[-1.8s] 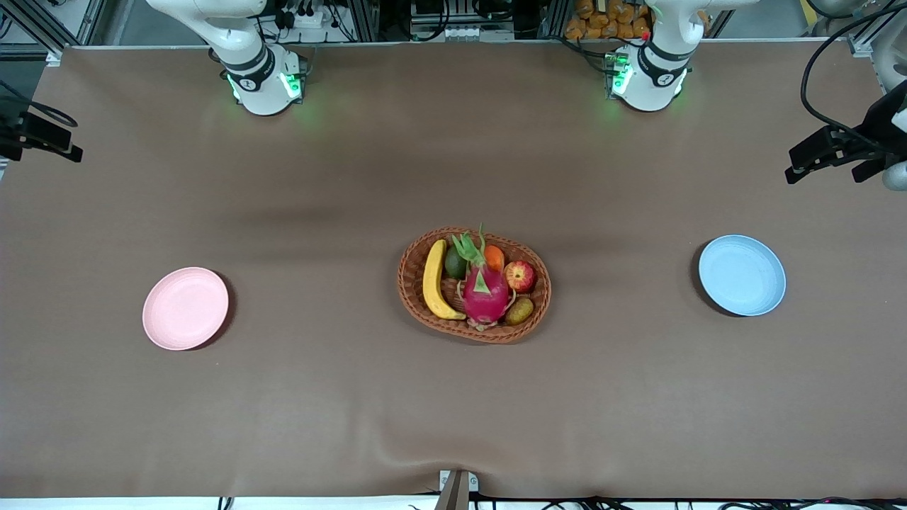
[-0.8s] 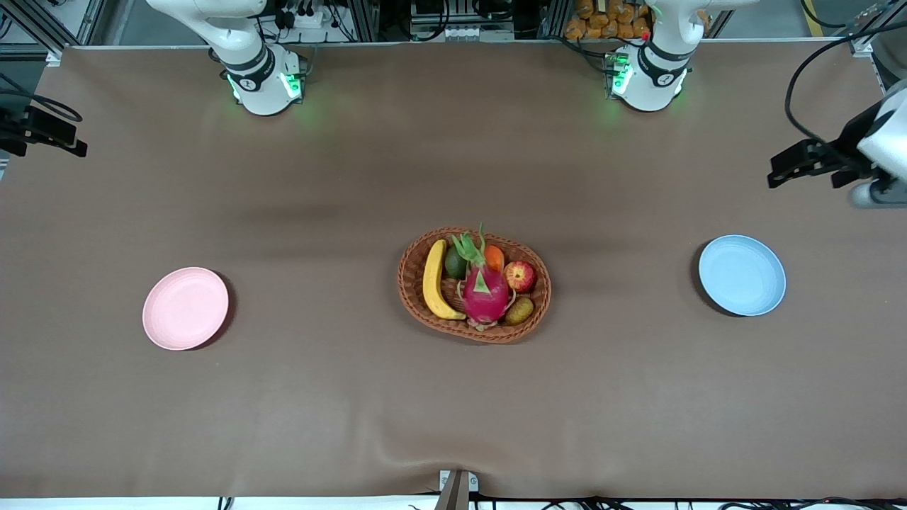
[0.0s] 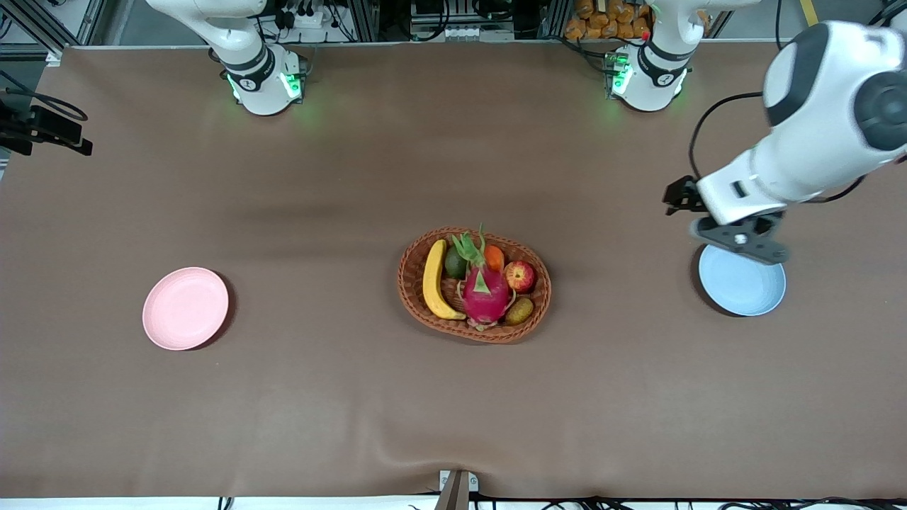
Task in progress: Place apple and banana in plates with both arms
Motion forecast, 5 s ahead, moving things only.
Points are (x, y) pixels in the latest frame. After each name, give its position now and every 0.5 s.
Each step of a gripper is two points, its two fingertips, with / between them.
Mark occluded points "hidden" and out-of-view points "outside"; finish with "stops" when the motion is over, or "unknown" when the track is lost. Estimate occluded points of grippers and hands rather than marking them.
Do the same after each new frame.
red-yellow apple: (519, 276) (519, 276) (519, 276) (519, 276) (519, 276) (519, 276) (519, 276) (519, 276) (520, 275) (532, 273) (579, 272)
robot's left gripper: (669, 212)/(718, 230) (624, 237)/(661, 265) (581, 242)/(614, 271) (545, 250)/(577, 277) (522, 256)/(552, 282) (508, 258)/(537, 284) (508, 260)/(536, 286) (508, 264)/(531, 286) (509, 267)/(530, 287) (518, 254)/(541, 273) (576, 263)/(604, 278)
robot's right gripper: (33, 150)/(89, 150) (41, 149)/(97, 148) (42, 148)/(97, 147) (40, 149)/(95, 148) (45, 157)/(99, 156) (68, 172)/(121, 170) (85, 185)/(135, 182) (93, 188)/(142, 184) (120, 197)/(166, 192) (214, 237)/(254, 227) (321, 262)/(360, 255)

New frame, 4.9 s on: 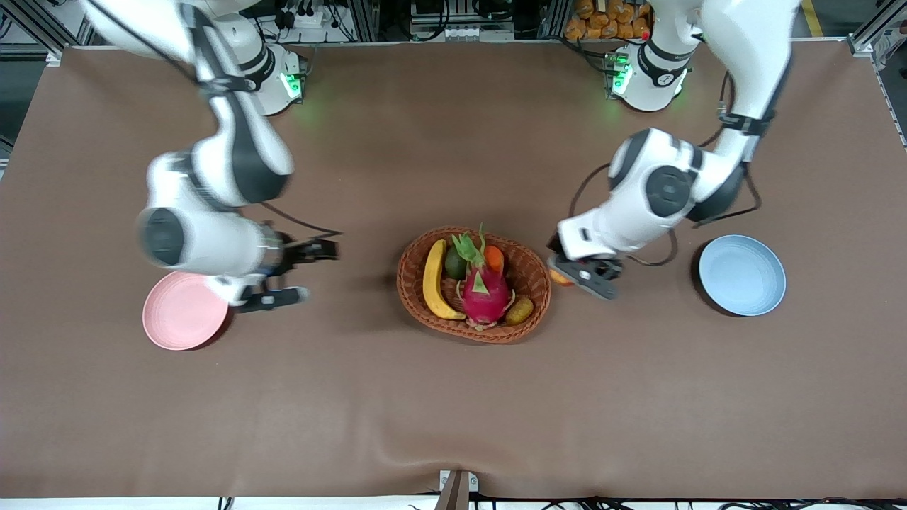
yellow banana: (437, 283) (437, 283) (437, 283) (437, 283) (437, 283) (437, 283) (437, 285) (429, 291) (371, 298) (261, 285) (225, 283)
red-yellow apple: (563, 271) (629, 276) (695, 282) (736, 274) (748, 268) stops
robot's left gripper: (555, 257)/(581, 274) (631, 274)/(660, 284) (685, 277)/(714, 282) (726, 271)/(754, 275) (739, 263)/(765, 267) (737, 265)/(763, 269) (739, 265)/(765, 269) (738, 264)/(772, 269) (747, 272)/(783, 278) (769, 276)/(809, 284) (761, 273)/(804, 283)
robot's right gripper: (294, 263)/(334, 255) (376, 262)/(415, 259) (404, 262)/(441, 263) (411, 269)/(439, 271) (412, 275)/(440, 278) (418, 282)/(441, 284) (424, 284)/(439, 285) (419, 288)/(434, 290) (356, 299)/(372, 300) (238, 287)/(255, 286) (172, 280)/(187, 280)

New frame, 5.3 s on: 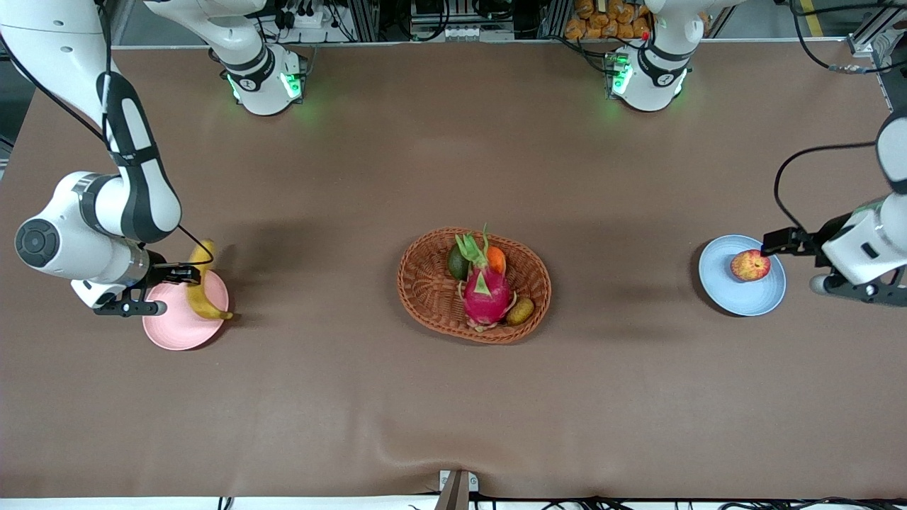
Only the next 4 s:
robot's left gripper: (765, 253)/(815, 261) (796, 243)/(853, 250) (801, 175)/(861, 170) (816, 143)/(879, 138) (815, 143)/(878, 138) (814, 143)/(876, 139) stops
robot's right gripper: (177, 280)/(196, 280) (150, 275)/(190, 273) (91, 218)/(135, 219) (44, 174)/(95, 180) (21, 174)/(78, 179) stops

